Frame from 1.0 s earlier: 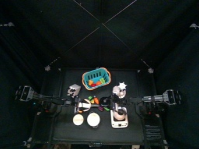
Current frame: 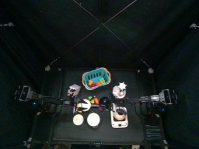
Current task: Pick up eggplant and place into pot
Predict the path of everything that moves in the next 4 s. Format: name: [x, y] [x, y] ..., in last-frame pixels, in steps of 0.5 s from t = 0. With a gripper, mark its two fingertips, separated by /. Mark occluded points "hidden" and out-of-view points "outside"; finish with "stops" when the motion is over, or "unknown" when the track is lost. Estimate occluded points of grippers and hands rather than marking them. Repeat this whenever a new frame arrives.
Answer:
purple toy eggplant: [101, 108] hidden hidden hidden hidden hidden hidden hidden [90, 94]
right gripper: [101, 106]/[101, 99] [99, 108]/[99, 102] [97, 111]/[97, 104] [97, 112]/[96, 105] [97, 112]/[97, 106] [96, 114]/[95, 109] [94, 115]/[94, 111] [93, 117]/[93, 114] [91, 119]/[91, 117]

